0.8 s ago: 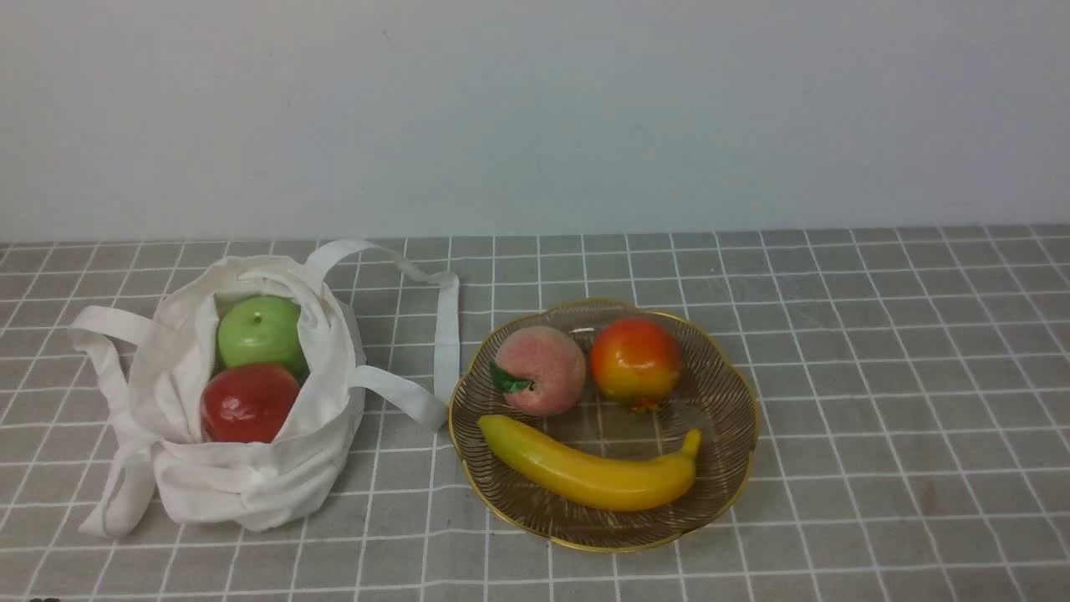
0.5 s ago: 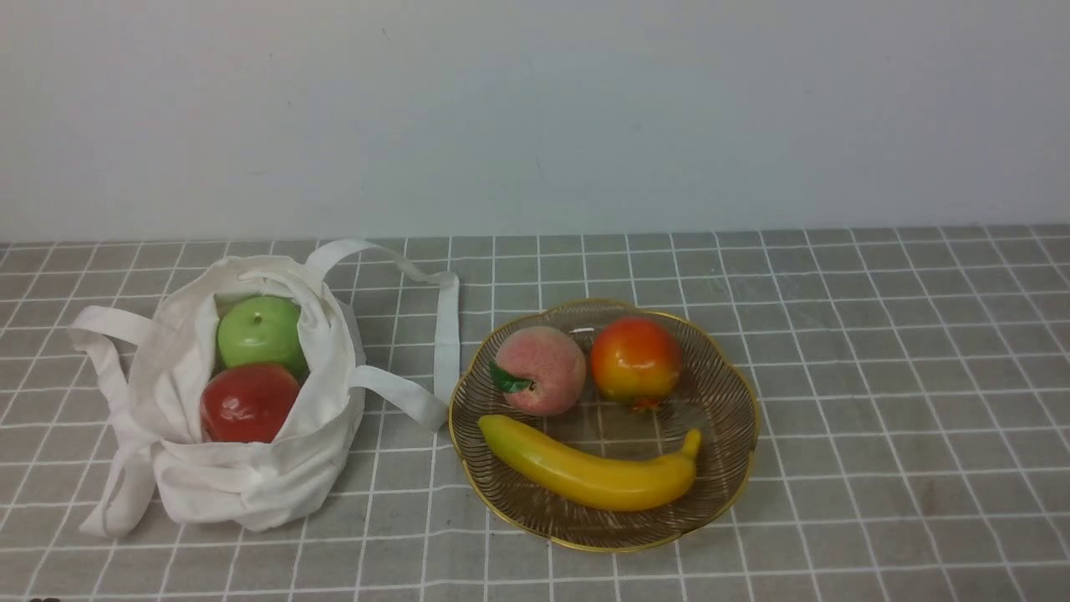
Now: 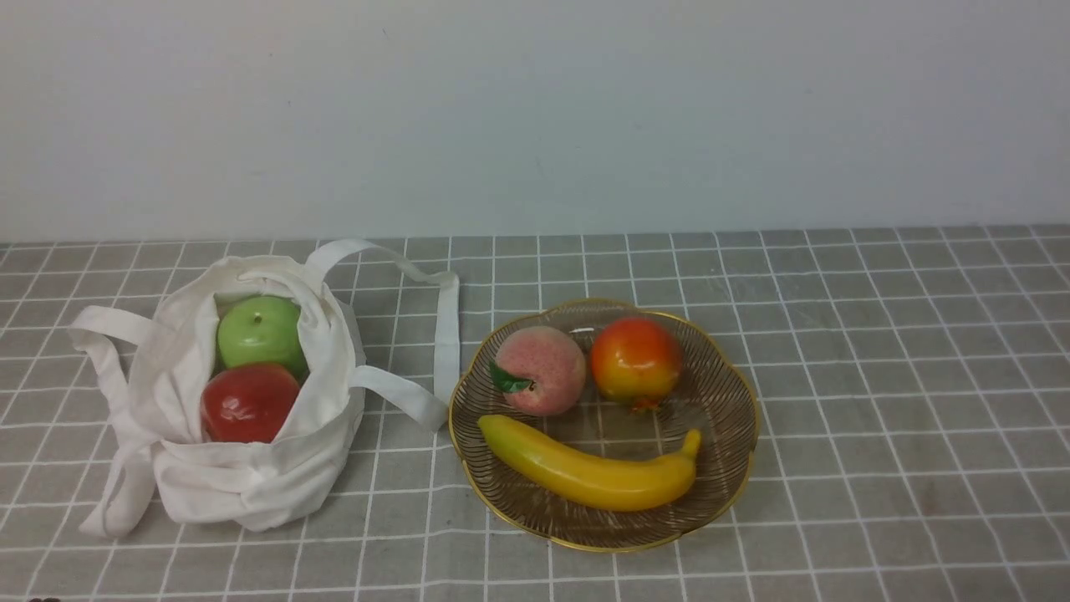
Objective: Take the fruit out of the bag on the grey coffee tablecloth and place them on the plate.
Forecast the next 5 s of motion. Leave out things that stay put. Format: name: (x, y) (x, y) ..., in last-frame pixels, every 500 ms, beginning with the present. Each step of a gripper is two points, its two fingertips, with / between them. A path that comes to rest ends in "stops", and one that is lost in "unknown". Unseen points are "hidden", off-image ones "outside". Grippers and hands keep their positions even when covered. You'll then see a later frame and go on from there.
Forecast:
red apple: (251, 408) (251, 408) (251, 408) (251, 408) (251, 408) (251, 408) (246, 396) (234, 366) (223, 336) (324, 302) (542, 367)
robot's left gripper: outside outside (65, 579)/(65, 579) outside (42, 423)/(42, 423) (162, 375)/(166, 375) (197, 370)/(272, 370) (212, 385)/(291, 388) (203, 365)/(275, 368) (252, 251)/(330, 261) (543, 336)/(609, 367)

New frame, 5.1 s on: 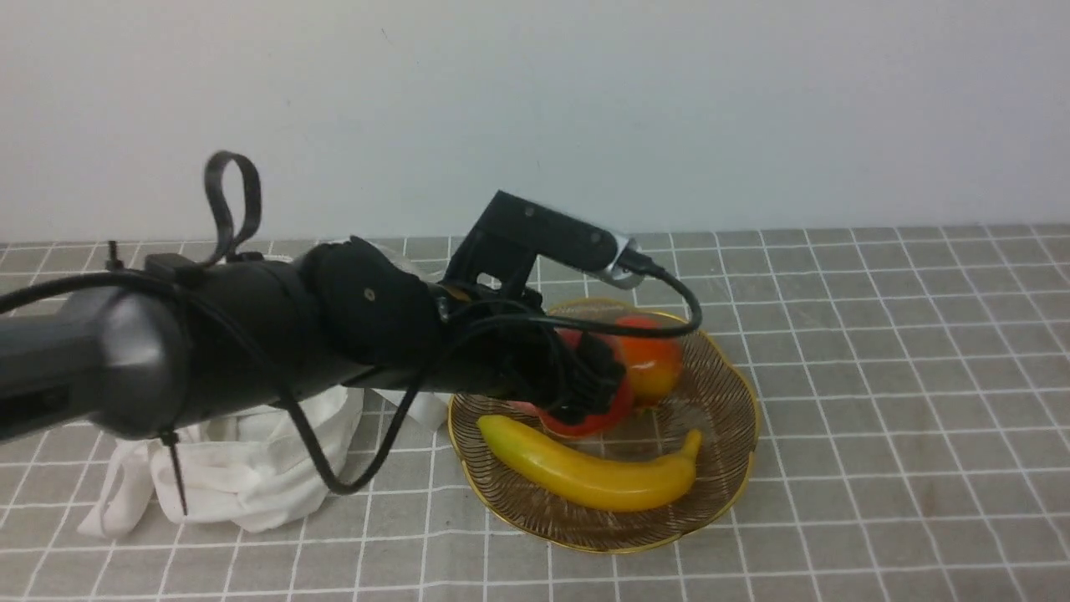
red apple: (583, 385) (596, 376) (611, 380) (594, 392) (593, 402) (599, 411) stops
robot's left gripper: (550, 342)/(615, 375) (557, 344)/(628, 363) (573, 337)/(645, 360) (560, 337)/(631, 359) (539, 362)/(616, 384) (446, 204)/(513, 229) (343, 126)/(346, 128) (34, 159)/(34, 159) outside outside outside

